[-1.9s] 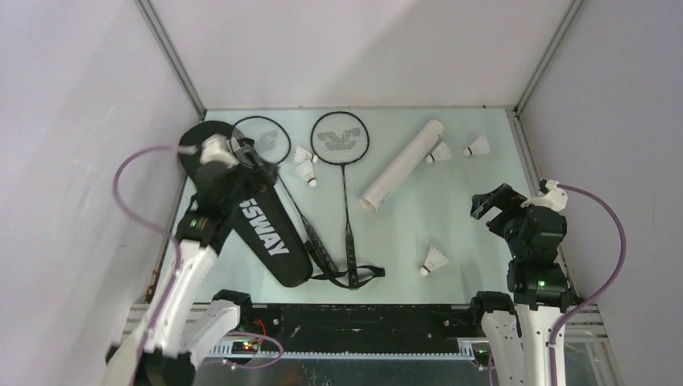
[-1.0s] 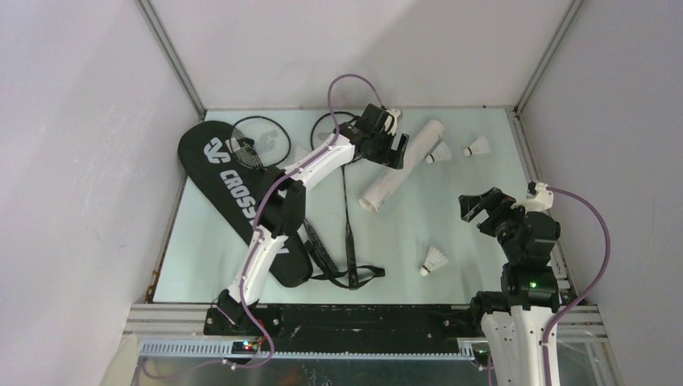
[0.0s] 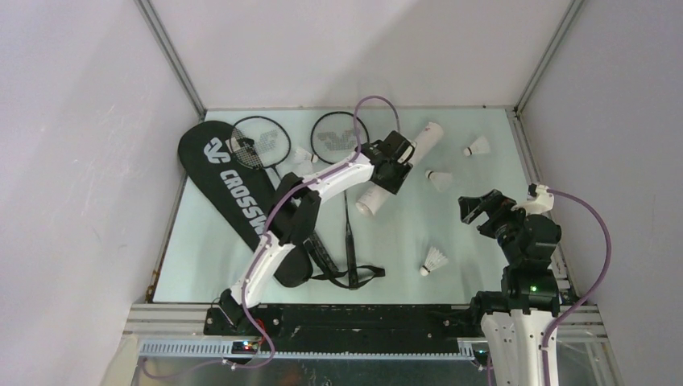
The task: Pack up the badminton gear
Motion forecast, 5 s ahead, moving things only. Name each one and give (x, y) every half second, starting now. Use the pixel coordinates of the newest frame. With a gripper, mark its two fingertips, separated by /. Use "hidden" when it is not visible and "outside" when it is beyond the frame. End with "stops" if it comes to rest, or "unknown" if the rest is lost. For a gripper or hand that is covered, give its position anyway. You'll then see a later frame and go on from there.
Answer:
white shuttlecock tube: (399, 170) (382, 185) (370, 204) (369, 217) (370, 221) (370, 222) (369, 216) (361, 204) (324, 171) (318, 168) (321, 174)
clear plastic tube lid: (435, 128) (428, 153) (419, 180) (420, 201) (422, 207) (420, 209) (431, 203) (457, 184) (471, 226) (473, 238) (473, 239)
robot's left gripper: (382, 183)/(395, 190) (345, 173)/(358, 188) (315, 215)/(325, 234) (325, 223)/(332, 242) (325, 224)/(331, 244) (325, 224)/(332, 244) (322, 219)/(330, 238) (317, 215)/(326, 234) (303, 194)/(319, 210) (301, 194)/(317, 208) (304, 200)/(320, 215)
robot's right gripper: (461, 198)/(486, 208) (449, 199)/(474, 200) (433, 235)/(444, 202) (432, 226)/(435, 198) (411, 211)/(415, 203) (412, 213)/(414, 209) (423, 205)/(423, 205) (456, 183)/(456, 183) (469, 232)/(469, 232) (444, 217)/(471, 230) (418, 243)/(440, 247)

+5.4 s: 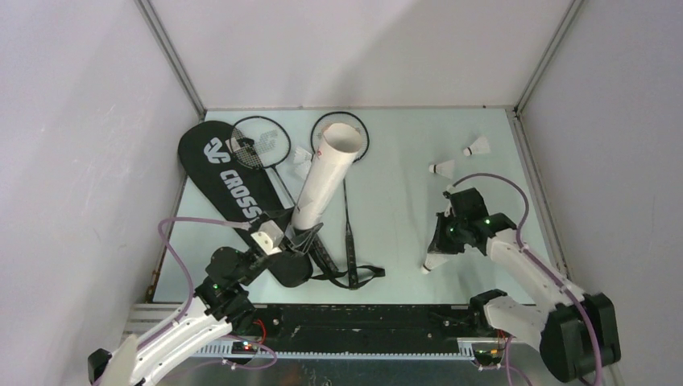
white shuttlecock tube: (324, 179) (364, 231) (371, 242) (371, 241) (371, 240) (371, 242) (371, 243) (370, 243) (367, 243) (354, 219) (346, 204)
white shuttlecock: (434, 260) (444, 201) (436, 197) (434, 208) (430, 218) (425, 224) hidden hidden hidden hidden hidden
robot's left gripper: (308, 206)/(322, 221) (330, 242)/(335, 262) (331, 243)/(335, 264) (331, 244)/(335, 264) (331, 244)/(336, 264) (332, 242)/(336, 262) (333, 243)/(337, 263) (332, 245)/(336, 265) (333, 242)/(337, 263) (323, 224)/(333, 243) (319, 217)/(331, 234)
robot's right gripper: (429, 250)/(429, 250) (452, 190)/(452, 190) (434, 200)/(434, 200) (433, 215)/(433, 215) (436, 225)/(436, 225) (417, 219)/(417, 219) (401, 229)/(401, 229) (393, 233)/(395, 231) (429, 226)/(444, 208) (440, 166)/(474, 167) (450, 159)/(470, 172)

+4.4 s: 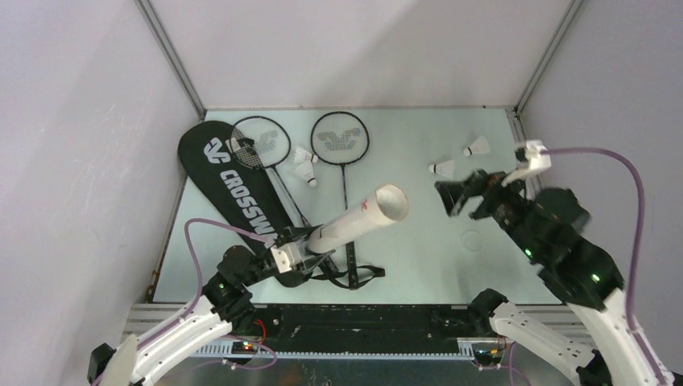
white shuttlecock tube: (355, 222) (348, 207) (343, 196) (350, 200) (364, 217) (365, 226) (366, 235) (366, 239) (366, 241) (364, 243) (360, 234)
white shuttlecock: (443, 168) (443, 168) (443, 169) (441, 162) (443, 154) (434, 183) (424, 212) hidden hidden hidden hidden
robot's left gripper: (326, 228)/(335, 248) (319, 217)/(331, 234) (318, 216)/(330, 233) (318, 218)/(331, 234) (327, 233)/(335, 252) (327, 240)/(334, 259) (328, 240)/(334, 260) (330, 243)/(335, 263) (330, 246)/(334, 266) (329, 245)/(334, 265) (328, 240)/(334, 260)
robot's right gripper: (436, 180)/(469, 176) (452, 158)/(474, 171) (446, 159)/(456, 166) (448, 155)/(448, 155) (450, 161)/(450, 161) (424, 205)/(424, 205) (422, 220)/(422, 220) (401, 224)/(401, 224) (385, 234)/(385, 234) (403, 228)/(412, 215) (436, 182)/(468, 170)

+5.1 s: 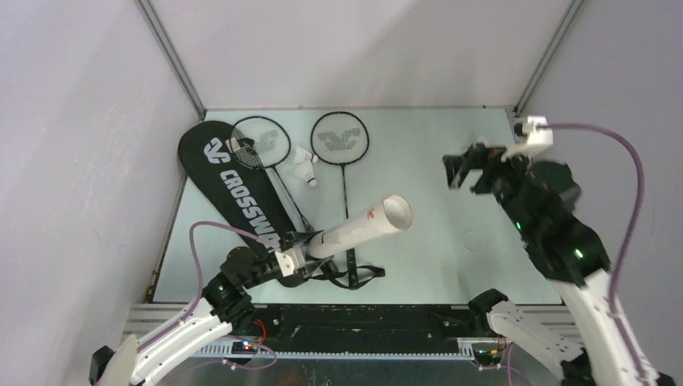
white shuttlecock tube: (359, 229) (344, 199) (340, 190) (339, 189) (356, 209) (366, 221) (366, 222) (367, 228) (367, 231) (361, 228) (342, 212)
white shuttlecock: (477, 147) (477, 147) (476, 147) (473, 151) (465, 129) (445, 168) (410, 198) hidden hidden hidden hidden
robot's left gripper: (325, 234)/(333, 253) (313, 214)/(326, 229) (312, 213)/(326, 228) (311, 214)/(325, 228) (322, 227)/(332, 244) (328, 232)/(336, 251) (328, 233)/(336, 252) (329, 236)/(336, 255) (329, 238)/(335, 258) (329, 233)/(336, 253) (330, 224)/(339, 243)
robot's right gripper: (444, 155)/(480, 154) (481, 116)/(506, 129) (474, 125)/(493, 135) (475, 143)/(475, 143) (466, 117)/(466, 117) (444, 157)/(444, 157) (409, 191)/(409, 191) (391, 205)/(391, 205) (388, 214)/(393, 208) (439, 212)/(458, 184) (398, 235)/(409, 200)

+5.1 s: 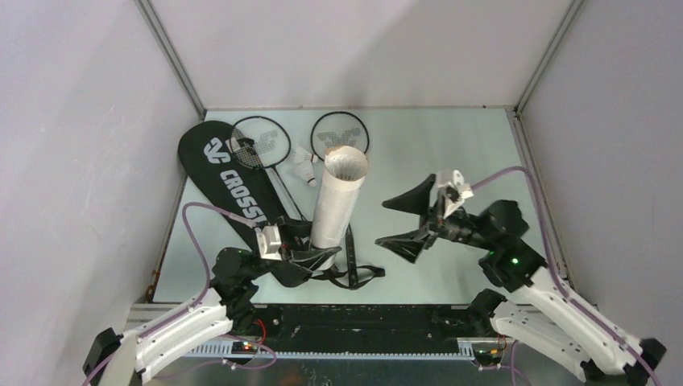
white shuttlecock tube: (335, 207) (344, 212) (356, 214) (385, 198) (423, 178) (423, 180) (422, 180) (421, 181) (420, 181) (416, 184) (402, 193)
white shuttlecock: (306, 173) (306, 173) (306, 173) (306, 173) (306, 173) (306, 173) (310, 185) (312, 194) (315, 198) (314, 185) (316, 159)
robot's left gripper: (334, 225)/(341, 245) (343, 233)/(346, 256) (350, 236)/(351, 259) (320, 177)/(345, 194) (284, 144)/(310, 140) (298, 165)/(319, 160) (307, 176)/(320, 174) (307, 186)/(321, 185) (315, 189)/(318, 189) (318, 180)/(318, 180) (312, 148)/(312, 148)
robot's right gripper: (376, 239)/(382, 204) (341, 254)/(337, 213) (326, 247)/(323, 219) (369, 198)/(382, 179) (396, 188)/(412, 176) (396, 189)/(413, 178) (396, 189)/(412, 178) (395, 190)/(411, 179) (395, 191)/(411, 179) (395, 192)/(411, 180) (382, 209)/(394, 192)

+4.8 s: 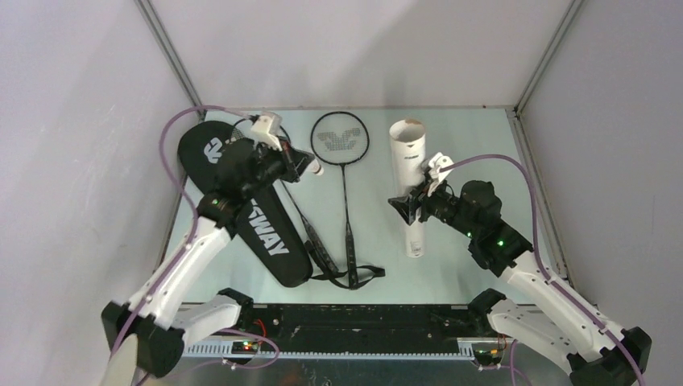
white shuttlecock tube: (411, 188) (382, 205) (382, 206) (382, 206) (380, 207) (389, 200) (403, 190) stops
white shuttlecock: (311, 164) (327, 148) (349, 163) (359, 170) (359, 175) (372, 160) (389, 139) stops
white shuttlecock: (302, 149) hidden hidden hidden hidden hidden (302, 149) (302, 149) (302, 152) (309, 158) (311, 173)
robot's left gripper: (314, 155)/(314, 155) (323, 145)/(323, 145) (352, 169)/(352, 169) (367, 177)/(367, 177) (360, 171)/(367, 185) (337, 162)/(353, 199) (301, 132)/(331, 134) (289, 132)/(312, 120) (290, 149)/(311, 136) (299, 154)/(310, 146) (304, 168)/(315, 161)
robot's right gripper: (389, 199)/(404, 185) (369, 220)/(378, 200) (365, 221)/(373, 200) (365, 223)/(373, 202) (364, 225)/(371, 204) (368, 216)/(378, 197) (385, 200)/(399, 185) (391, 200)/(406, 187) stops

